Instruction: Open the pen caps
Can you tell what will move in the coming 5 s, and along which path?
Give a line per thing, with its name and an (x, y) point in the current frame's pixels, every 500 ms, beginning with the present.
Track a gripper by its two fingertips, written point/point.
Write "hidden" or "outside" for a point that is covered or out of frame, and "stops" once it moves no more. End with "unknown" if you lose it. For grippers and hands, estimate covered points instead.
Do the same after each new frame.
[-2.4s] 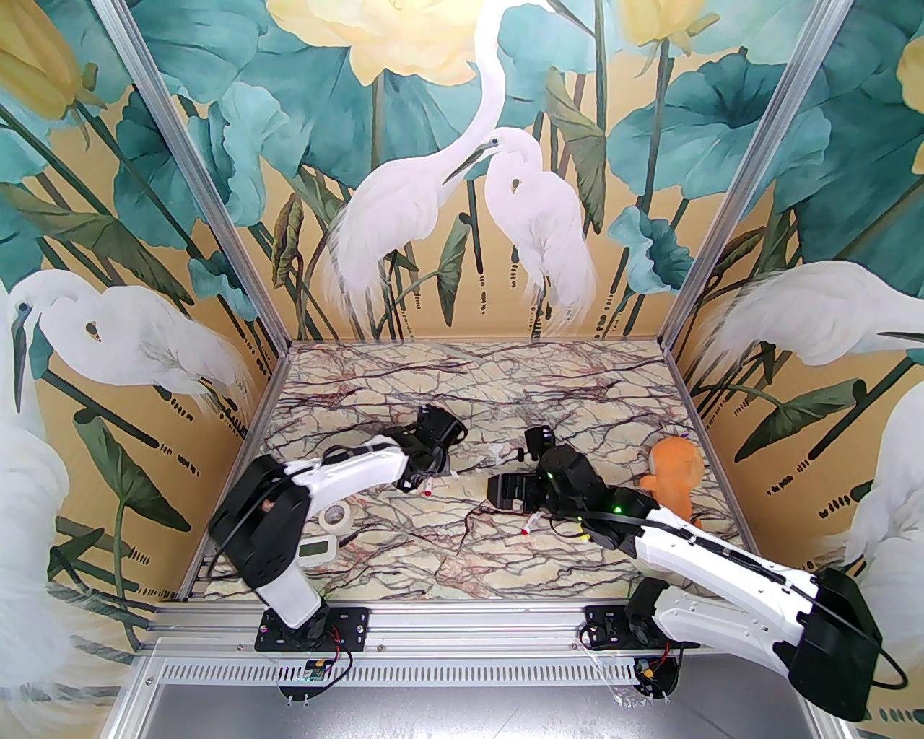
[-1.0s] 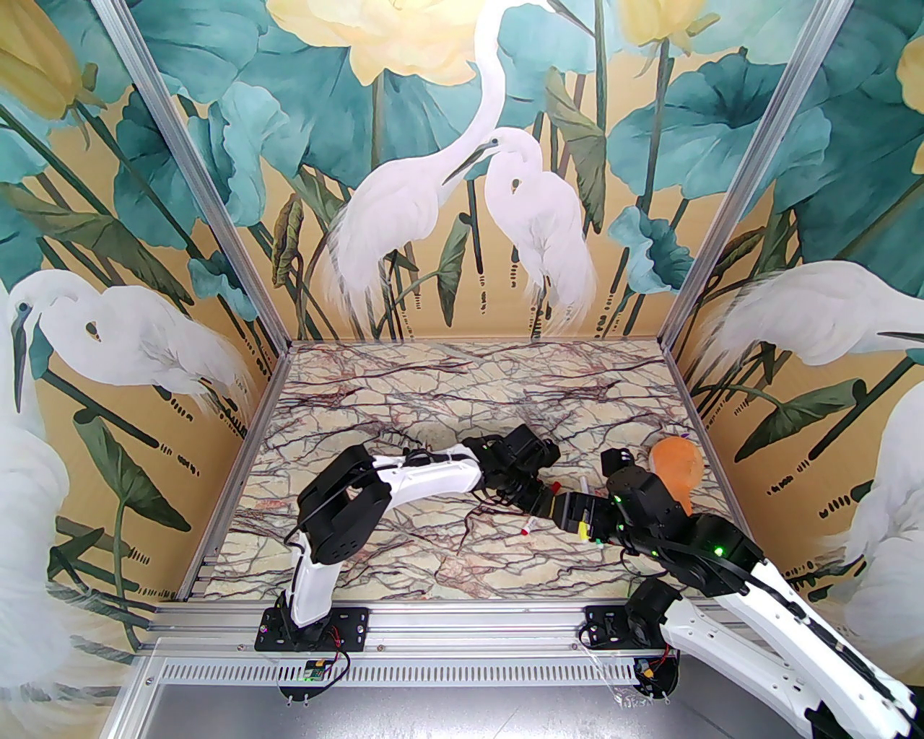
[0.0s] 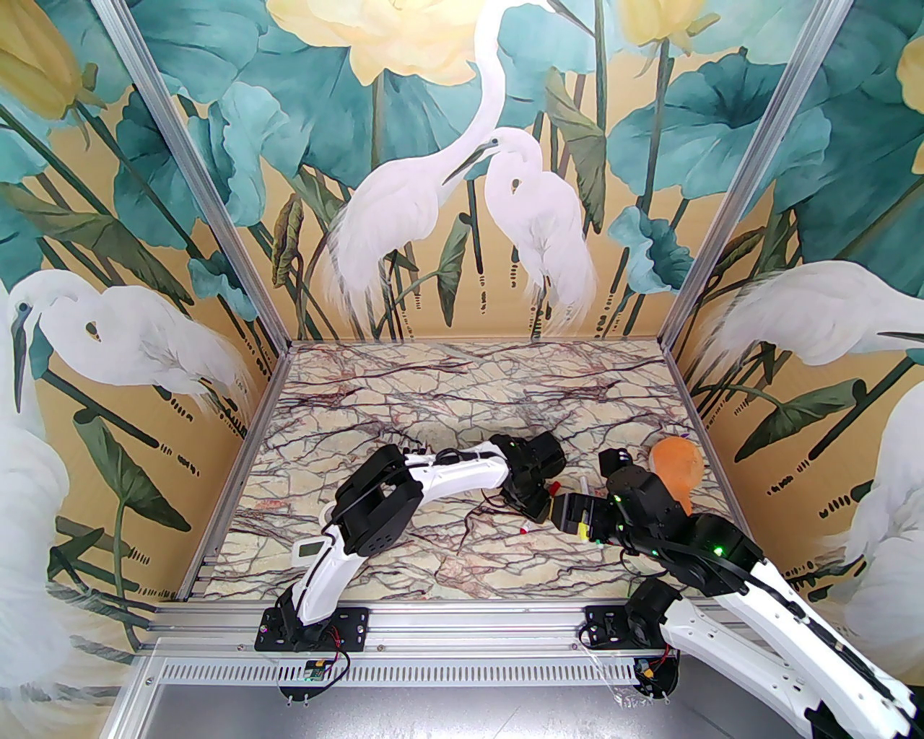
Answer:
white marker with red end: (537, 512) (527, 511) (517, 510) (501, 508) (504, 510) (510, 511) (511, 511) (509, 509) (506, 507) (499, 505) (486, 502)
red marker cap: (554, 488) hidden hidden (511, 475) hidden hidden hidden hidden hidden hidden hidden
left gripper: (544, 517)/(534, 508) (533, 515)/(525, 508) (523, 514)/(515, 508) (505, 513)/(498, 507) (507, 515)/(500, 508) (514, 516)/(506, 510) (517, 515)/(509, 509) (523, 513)/(514, 505) (524, 509)/(516, 503) (516, 506)/(510, 501) (500, 505)/(494, 500)
right gripper: (550, 512)/(553, 502) (550, 512)/(553, 502) (550, 511)/(553, 501) (527, 490)/(535, 478) (516, 477)/(527, 467) (514, 473)/(522, 464) (512, 470)/(517, 463) (507, 468)/(513, 460) (505, 466)/(511, 459) (517, 460)/(522, 454) (545, 453)/(549, 447)

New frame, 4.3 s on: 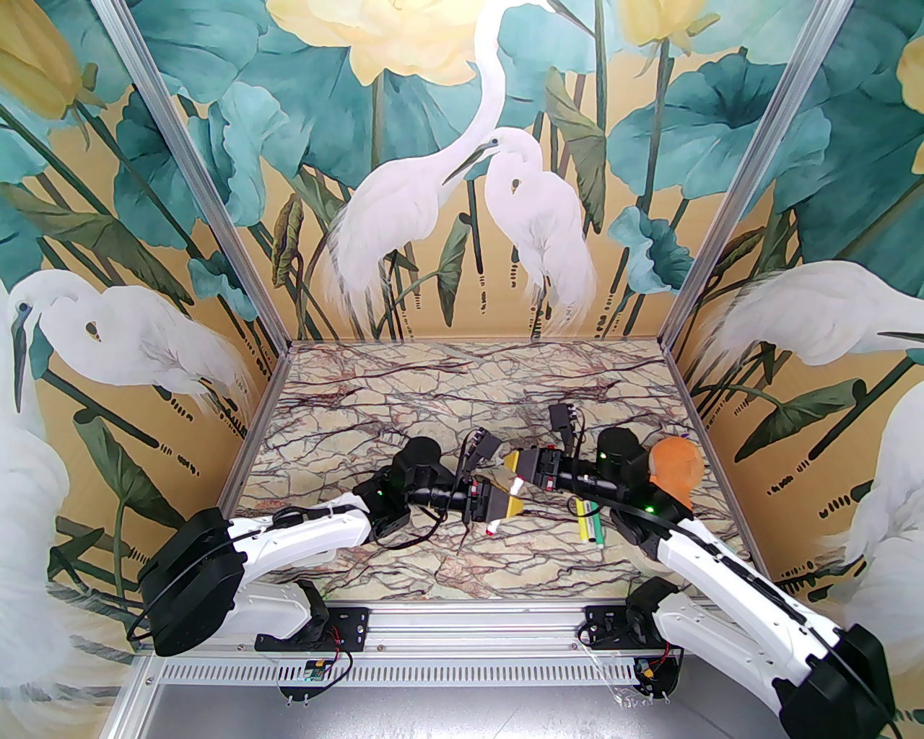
white marker with red end: (504, 507) (491, 503) (480, 500) (475, 498) (474, 497) (472, 497) (470, 497) (456, 494) (451, 483) (446, 478) (442, 477)
left gripper: (523, 507)/(517, 501) (507, 506)/(501, 500) (493, 505)/(487, 499) (488, 502)/(482, 498) (487, 502)/(481, 498) (487, 502)/(481, 498) (483, 502)/(477, 498) (466, 498)/(458, 493) (457, 487)/(449, 484) (452, 482)/(443, 479) (452, 477)/(439, 473)
right gripper: (505, 463)/(511, 456) (533, 456)/(538, 450) (558, 451)/(563, 445) (566, 452)/(572, 448) (561, 453)/(568, 451) (558, 453)/(568, 453) (556, 452)/(570, 452) (540, 455)/(548, 451) (518, 480)/(524, 472) (507, 489)/(513, 480) (513, 491)/(519, 483)

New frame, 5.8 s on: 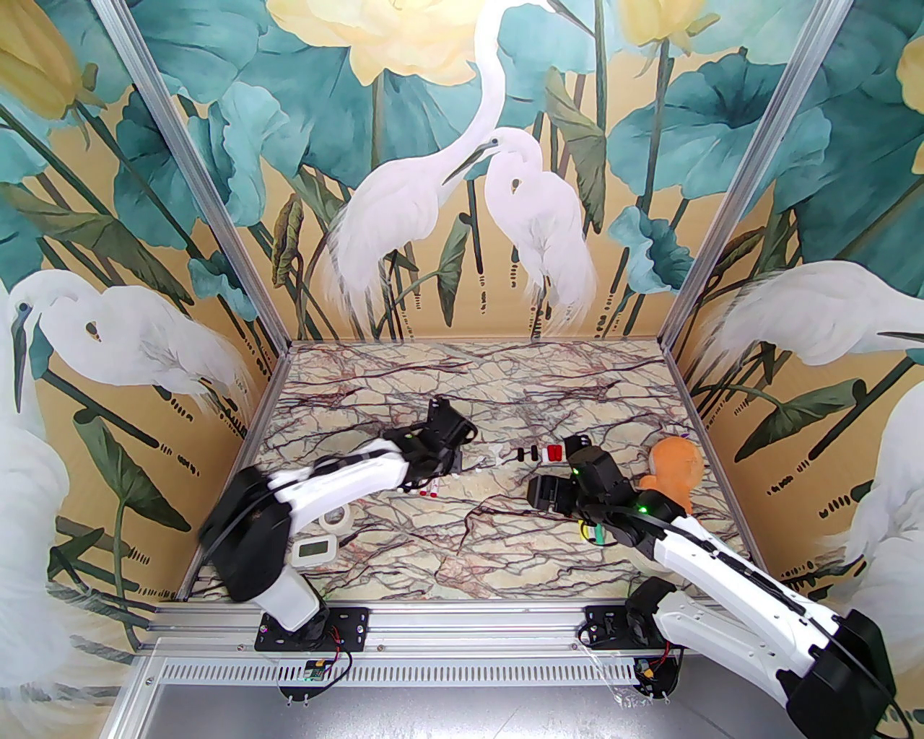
yellow highlighter: (582, 517) (582, 517) (581, 516) (579, 515) (569, 504) (549, 479) (519, 464) (505, 466) (499, 465) (498, 469) (500, 485)
translucent yellow highlighter cap: hidden hidden hidden hidden hidden (549, 449) (524, 431) (508, 433) (500, 433) (499, 438) (504, 452)
left gripper: (455, 471)/(433, 463) (479, 491)/(456, 478) (493, 500)/(462, 481) (504, 507)/(465, 482) (500, 507)/(462, 484) (502, 503)/(463, 485) (514, 494)/(503, 486) (517, 490)/(509, 485) (516, 488)/(509, 484) (514, 491)/(508, 487) (513, 506)/(507, 501)
right gripper: (527, 495)/(534, 486) (563, 499)/(575, 494) (572, 501)/(583, 498) (573, 504)/(582, 502) (564, 493)/(573, 492) (545, 471)/(552, 467) (516, 453)/(521, 448) (502, 454)/(506, 448) stops

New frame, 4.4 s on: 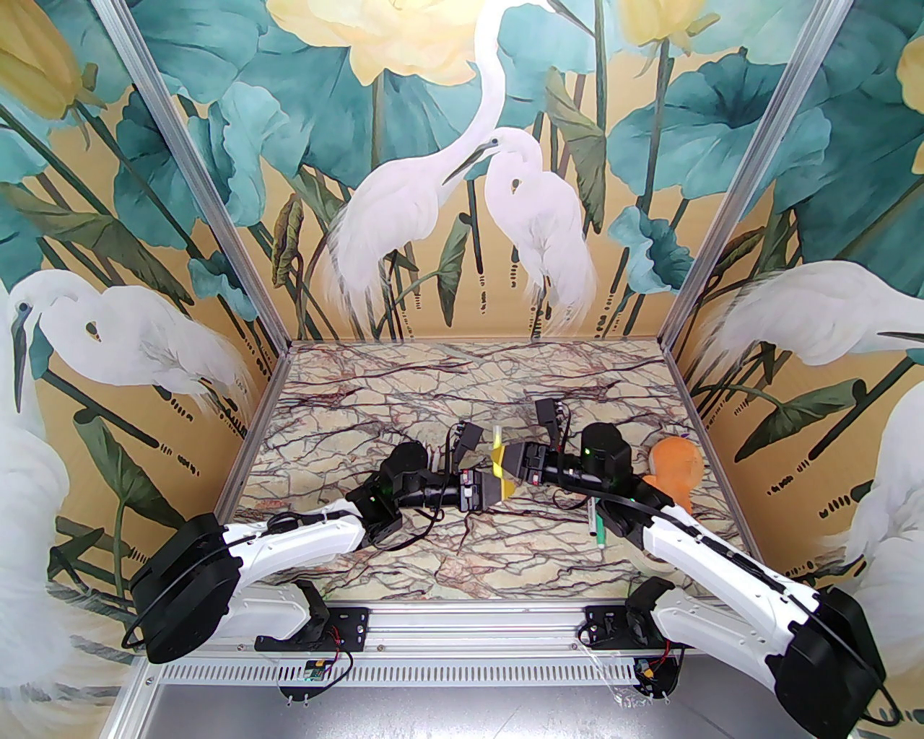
yellow highlighter: (498, 466) (500, 485) (502, 488) (504, 492) (505, 495) (504, 496) (508, 494) (502, 497) (496, 500) (479, 495) (479, 495)
left gripper: (514, 488)/(508, 484) (513, 506)/(507, 501) (515, 506)/(509, 500) (517, 506)/(511, 500) (517, 507)/(511, 501) (517, 508)/(511, 502) (522, 504)/(515, 498) (515, 508)/(508, 502) (507, 512)/(501, 505) (489, 505)/(484, 499) (488, 505)/(482, 499)
right gripper: (492, 458)/(497, 452) (497, 458)/(502, 452) (499, 459)/(503, 452) (501, 460)/(505, 453) (501, 460)/(505, 453) (499, 462)/(504, 454) (506, 458)/(511, 451) (531, 448)/(536, 442) (555, 440)/(560, 434) (570, 452)/(576, 448) (568, 452)/(575, 450)

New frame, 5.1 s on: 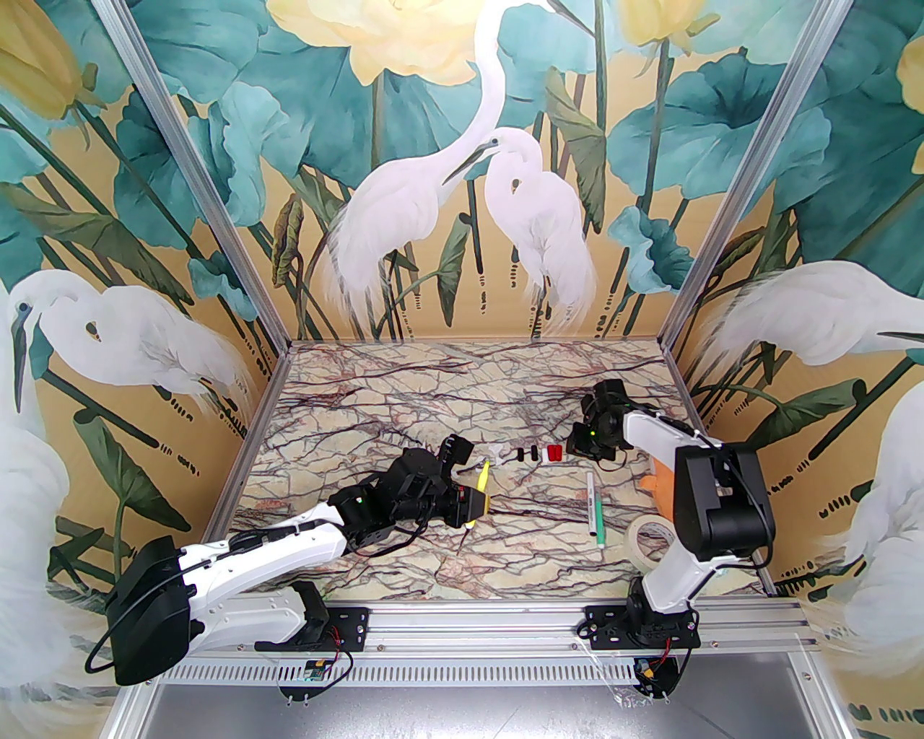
left gripper: (488, 505)/(482, 499) (488, 505)/(482, 499) (488, 505)/(482, 499) (484, 505)/(478, 500) (466, 502)/(458, 498) (460, 489)/(451, 486) (456, 483)/(447, 480) (458, 481)/(444, 477) (467, 480)/(446, 471) (484, 482)/(456, 467) (511, 489)/(474, 465)
right gripper: (567, 452)/(575, 450) (564, 452)/(572, 452) (563, 450)/(576, 450) (558, 447)/(570, 445) (540, 464)/(546, 457) (527, 481)/(530, 472) (527, 482)/(531, 473) (528, 482)/(532, 473) (540, 486)/(546, 477) (560, 491)/(568, 484) (580, 496)/(592, 493)

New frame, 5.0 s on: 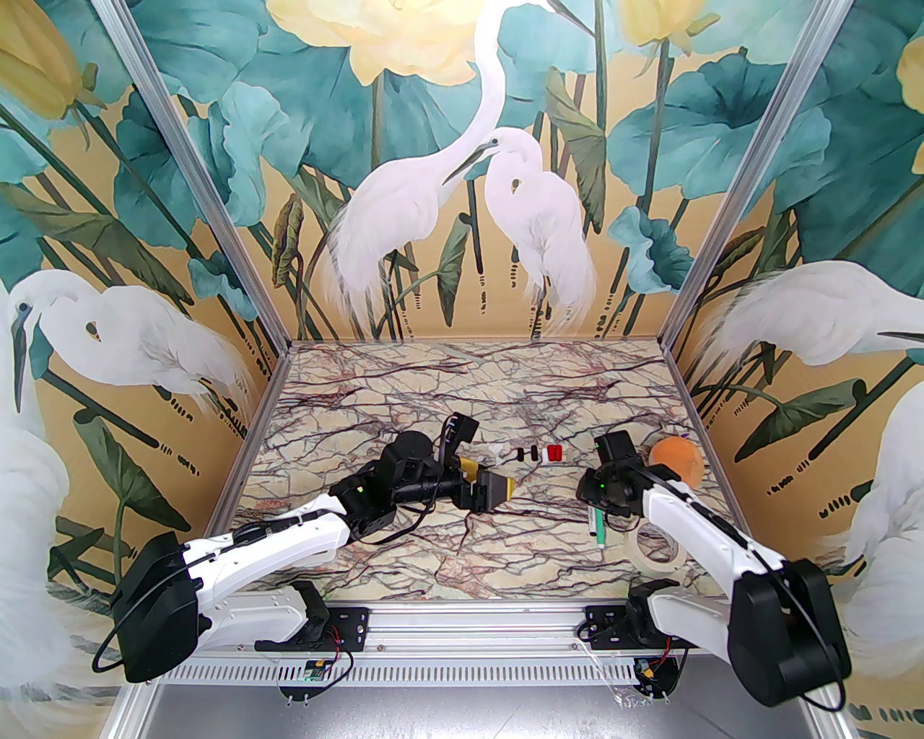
white pen: (591, 504) (590, 504) (589, 504) (578, 492) (566, 478) (550, 463) (523, 447) (511, 449) (508, 451) (506, 462) (505, 473)
left gripper: (513, 489)/(475, 465) (514, 491)/(477, 468) (514, 493)/(478, 470) (516, 491)/(479, 471) (518, 487)/(480, 471) (520, 484)/(484, 470) (522, 479)/(499, 469) (525, 478)/(512, 470) (524, 477)/(515, 471) (519, 486)/(513, 481) (517, 498)/(511, 492)
right gripper: (582, 497)/(593, 494) (583, 498)/(593, 496) (585, 498)/(593, 496) (574, 488)/(582, 486) (562, 477)/(570, 474) (546, 464)/(553, 460) (520, 446)/(525, 440) (507, 448)/(511, 441) (503, 451)/(507, 444) (505, 448)/(509, 441) (510, 443)/(514, 436)

